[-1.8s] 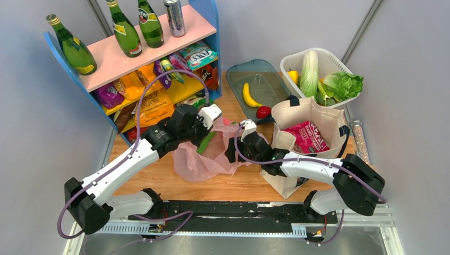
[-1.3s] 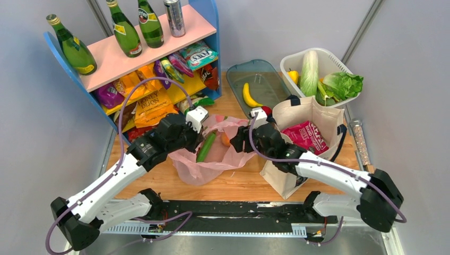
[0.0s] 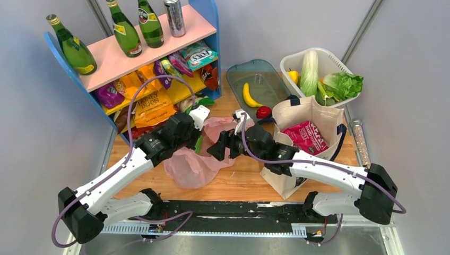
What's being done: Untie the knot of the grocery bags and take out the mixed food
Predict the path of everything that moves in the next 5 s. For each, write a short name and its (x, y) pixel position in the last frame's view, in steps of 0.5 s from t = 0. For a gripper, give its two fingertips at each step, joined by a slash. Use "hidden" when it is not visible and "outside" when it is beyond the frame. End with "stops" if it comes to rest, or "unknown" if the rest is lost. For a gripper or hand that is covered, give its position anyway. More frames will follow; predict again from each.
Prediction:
pink plastic grocery bag: (205, 152) (203, 152) (203, 150) (203, 149) (206, 148) (212, 153) (212, 152) (215, 152) (219, 155) (222, 152) (224, 151)
long green chili pepper: (200, 143) (198, 142) hidden hidden hidden hidden (218, 149) (218, 147) (218, 142) (216, 132) (214, 124)
robot's left gripper: (198, 135)/(198, 135) (196, 133)/(196, 133) (196, 132)/(196, 132) (195, 131)/(195, 131) (194, 131)/(194, 131) (193, 133)/(193, 133) (185, 131)/(185, 131) (182, 130)/(182, 130) (191, 132)/(191, 132) (193, 132)/(193, 132) (199, 136)/(199, 136)
robot's right gripper: (208, 150)/(221, 144) (201, 152)/(211, 149) (189, 152)/(203, 147) (193, 144)/(208, 139) (210, 142)/(215, 141) (213, 147)/(217, 145) (212, 148)/(216, 146) (213, 149)/(217, 146) (209, 136)/(212, 132) (210, 122)/(213, 119) (209, 104)/(211, 102)

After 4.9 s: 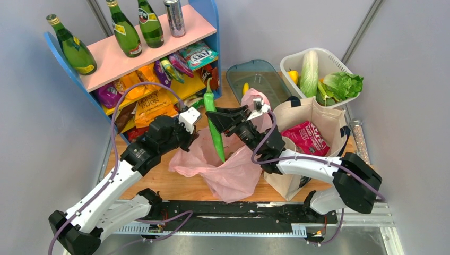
pink plastic grocery bag: (224, 152) (225, 149) (222, 144) (214, 142) (204, 141) (200, 139) stops
long green chili pepper: (214, 124) (216, 123) (220, 149) (231, 132) (243, 108) (270, 79) (300, 60) (300, 67) (300, 76) stops
orange peach: hidden hidden (241, 146) (230, 142) (216, 137) (208, 134) stops
small red chili pepper: hidden hidden (215, 157) (205, 153) (193, 149) (186, 147) stops
robot's left gripper: (198, 134)/(198, 134) (196, 132)/(196, 132) (199, 117)/(199, 117) (181, 113)/(181, 113) (167, 111)/(167, 111) (178, 120)/(178, 120) (182, 122)/(182, 122) (184, 123)/(184, 123) (185, 123)/(185, 123) stops
robot's right gripper: (208, 110)/(210, 108) (209, 107)/(211, 105) (206, 137)/(208, 136) (207, 147)/(207, 142) (221, 108)/(224, 103) (263, 62)/(268, 60) (295, 45)/(300, 44) (293, 56)/(298, 54) (292, 63)/(307, 59) (274, 64)/(289, 60) (237, 115)/(250, 107)

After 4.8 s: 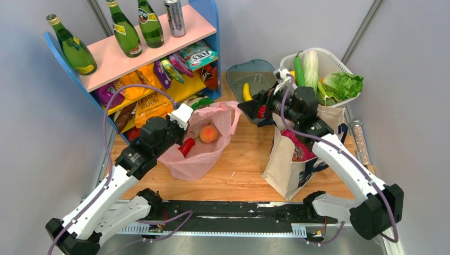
pink plastic grocery bag: (199, 140) (200, 141) (202, 142) (204, 142) (205, 142) (204, 141) (204, 142) (206, 145) (207, 147) (207, 144) (207, 140)
robot's left gripper: (188, 124)/(188, 124) (188, 125)/(188, 125) (187, 125)/(187, 125) (167, 119)/(167, 119) (173, 121)/(173, 121) (188, 126)/(188, 126) (187, 126)/(187, 126) (185, 126)/(185, 126) stops
robot's right gripper: (239, 104)/(252, 96) (234, 125)/(247, 115) (223, 134)/(236, 130) (249, 135)/(250, 135) (248, 137)/(264, 132) (237, 141)/(245, 129) (202, 148)/(209, 139) (212, 174)/(218, 165) (210, 169)/(222, 153) (199, 148)/(212, 138) (201, 141)/(216, 131)

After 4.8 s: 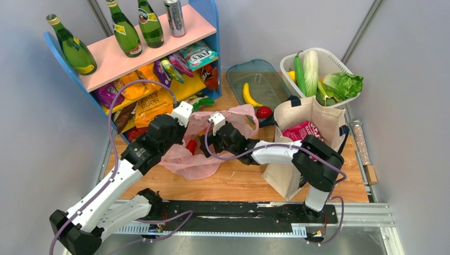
pink plastic grocery bag: (207, 143) (207, 136) (207, 131) stops
orange peach: (207, 133) (205, 131) (204, 128) (203, 126) (209, 132) (219, 119) (229, 103) (251, 89) (262, 86) (259, 97) (255, 106)
robot's right gripper: (201, 147)/(216, 136) (197, 133)/(212, 123) (193, 125)/(209, 115) (193, 123)/(208, 116) (198, 132)/(209, 125) (201, 142)/(210, 129) (216, 115)/(228, 101) (254, 81)/(269, 77) (254, 91)/(268, 90) (249, 98)/(264, 97) (248, 97)/(264, 95)

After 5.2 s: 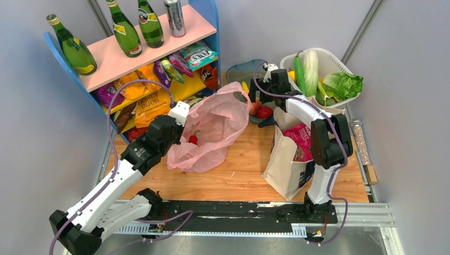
pink plastic grocery bag: (209, 129) (209, 129) (209, 129) (209, 130) (211, 133) (215, 137) (214, 138) (213, 137) (216, 138) (221, 144) (225, 150)
small red chili pepper: (193, 141) (193, 141) (193, 141) (193, 141) (195, 141) (199, 143) (199, 145) (197, 144) (199, 145) (203, 150) (208, 154)
robot's left gripper: (178, 126)/(178, 126) (180, 127)/(180, 127) (181, 128)/(181, 128) (180, 127)/(180, 127) (179, 126)/(179, 126) (187, 119)/(187, 119) (190, 135)/(190, 135) (180, 138)/(193, 140) (162, 130)/(183, 130) (167, 131)/(187, 132) (200, 122)/(216, 131)
robot's right gripper: (248, 96)/(264, 95) (254, 91)/(270, 89) (232, 115)/(245, 103) (204, 131)/(216, 123) (208, 145)/(222, 138) (222, 158)/(238, 152) (206, 140)/(223, 136) (198, 142)/(214, 137) (227, 130)/(234, 129) (216, 158)/(223, 155) (216, 169)/(230, 159)

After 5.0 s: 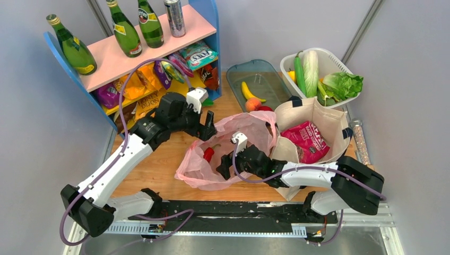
pink plastic grocery bag: (226, 151) (222, 150) (221, 150) (221, 151) (223, 138) (218, 144) (219, 146) (222, 142) (222, 131) (221, 140) (221, 142)
small red chili pepper: (208, 154) (208, 154) (207, 154) (207, 154) (216, 147) (214, 149) (212, 150) hidden hidden (214, 139) (212, 139)
robot's left gripper: (200, 123)/(217, 132) (209, 134)/(209, 134) (205, 126)/(205, 126) (201, 128)/(201, 128) (209, 113)/(209, 113) (209, 125)/(209, 125) (181, 131)/(200, 139) (185, 152)/(201, 151) (201, 111)/(201, 111) (193, 135)/(193, 135) (191, 137)/(191, 137)
robot's right gripper: (217, 169)/(230, 158) (217, 151)/(232, 138) (243, 101)/(266, 91) (246, 114)/(266, 106) (248, 112)/(248, 111) (241, 145)/(241, 144) (242, 156)/(243, 156) (240, 145)/(240, 145) (239, 136)/(239, 135) (241, 158)/(250, 150) (231, 134)/(240, 120)

